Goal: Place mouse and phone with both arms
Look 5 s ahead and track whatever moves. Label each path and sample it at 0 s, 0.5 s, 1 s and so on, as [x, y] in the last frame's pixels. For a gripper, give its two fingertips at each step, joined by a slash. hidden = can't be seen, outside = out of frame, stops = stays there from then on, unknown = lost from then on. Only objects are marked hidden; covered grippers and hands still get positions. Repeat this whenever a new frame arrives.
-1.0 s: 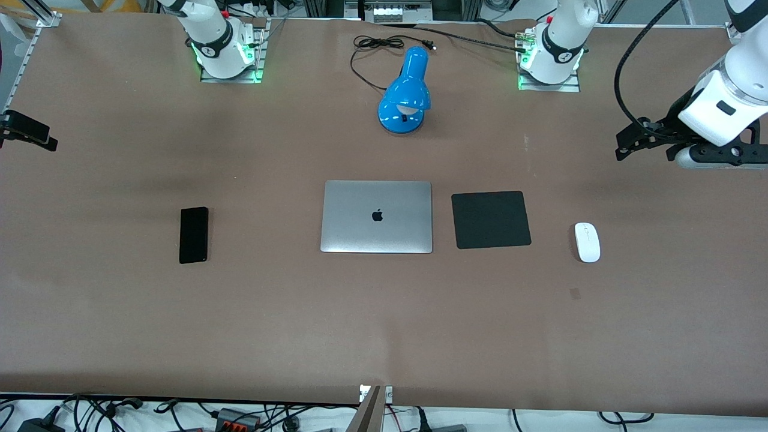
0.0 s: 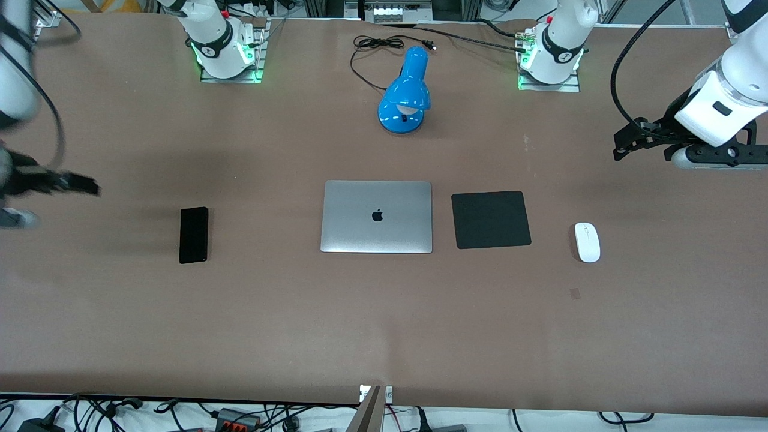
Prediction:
black phone: [193, 235] [193, 235] [193, 235] [193, 235] [195, 238] [235, 238] [290, 236] stops
white mouse: [587, 241] [587, 241] [587, 241] [587, 241] [587, 241] [586, 241] [584, 241] [559, 229] [534, 218] [510, 208] [498, 212]
robot's left gripper: [616, 157]/[663, 157] [610, 157]/[655, 157] [602, 202]/[642, 200] [583, 234]/[620, 235] [570, 240]/[603, 243] [572, 244]/[604, 246] [574, 248]/[595, 249] [584, 246]/[605, 248] [586, 231]/[611, 234] [493, 216]/[516, 218] [480, 218]/[500, 218]
robot's right gripper: [53, 188]/[95, 189] [154, 234]/[188, 234] [173, 232]/[204, 231] [177, 228]/[207, 228] [177, 230]/[202, 230] [256, 235]/[280, 238] [280, 228]/[305, 231] [278, 227]/[307, 231] [196, 228]/[229, 240] [99, 175]/[137, 190] [42, 168]/[86, 177]

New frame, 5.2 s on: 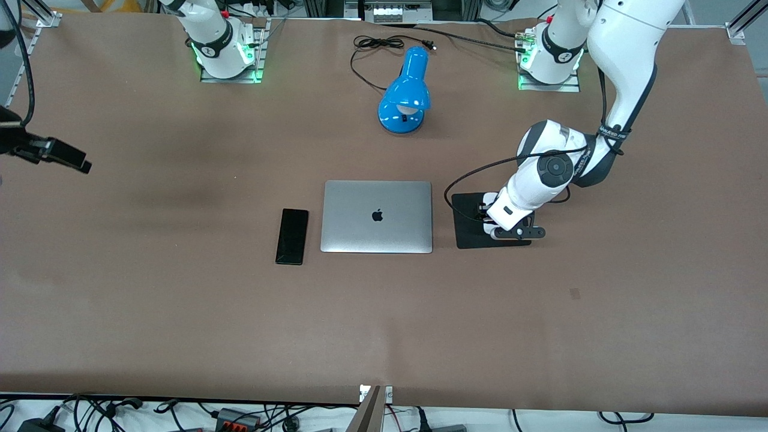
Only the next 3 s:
robot's left gripper: [481, 219]/[501, 219] [484, 225]/[503, 224] [481, 227]/[511, 226] [513, 217]/[549, 216] [560, 179]/[605, 181] [606, 151]/[656, 154] [642, 145]/[689, 148]

